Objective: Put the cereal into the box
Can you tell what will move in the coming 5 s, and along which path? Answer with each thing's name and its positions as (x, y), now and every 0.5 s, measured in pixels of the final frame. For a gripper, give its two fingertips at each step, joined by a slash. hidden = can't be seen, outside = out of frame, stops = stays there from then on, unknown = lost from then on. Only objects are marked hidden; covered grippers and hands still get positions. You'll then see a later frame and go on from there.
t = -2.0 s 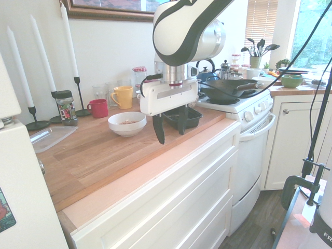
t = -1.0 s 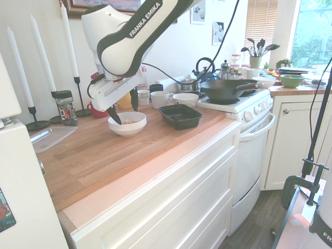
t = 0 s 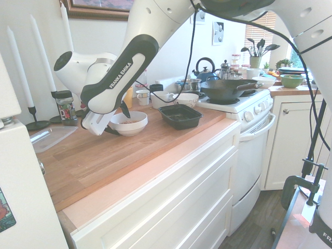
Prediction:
white bowl: (128, 123) (129, 123) (132, 122) (135, 120) (135, 116) (137, 97) (147, 83) (154, 84) (163, 90) (165, 94) (166, 98)
cereal: (129, 123) (129, 123) (132, 122) (135, 120) (136, 116) (132, 105) hidden hidden hidden hidden hidden
robot gripper: (119, 135)/(130, 118) (122, 136)/(132, 119) (124, 135)/(131, 122) (126, 133)/(129, 123) (126, 129)/(127, 119) (124, 104)/(128, 96) (132, 85)/(138, 79) (139, 83)/(146, 77) (148, 87)/(156, 82) (151, 88)/(160, 84) (153, 91)/(162, 88)

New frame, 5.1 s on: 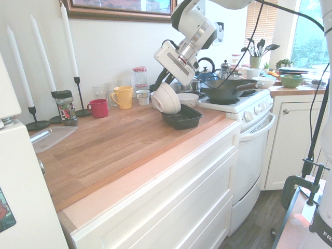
white bowl: (166, 99) (168, 96) (163, 98) (163, 96) (163, 93) (163, 92) (163, 89) (163, 91) (156, 84) (122, 95) (102, 102)
robot gripper: (154, 91)/(162, 89) (156, 86)/(165, 85) (154, 86)/(163, 86) (155, 83)/(164, 83) (156, 79)/(165, 81) (156, 78)/(165, 79) (158, 74)/(167, 76) (158, 75)/(167, 78) (147, 71)/(157, 72) (107, 89)/(116, 86) (85, 104)/(91, 97)

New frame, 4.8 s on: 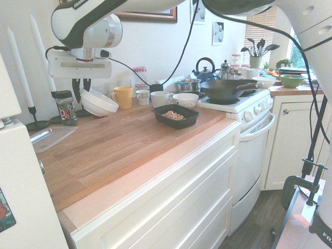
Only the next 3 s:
white bowl: (99, 103) (111, 102) (114, 108) (113, 118) (111, 122) stops
robot gripper: (79, 102)/(87, 96) (97, 109)/(99, 100) (101, 119)/(102, 108) (101, 129)/(102, 118) (100, 133)/(101, 122) (97, 122)/(105, 114) (95, 122)/(108, 108)

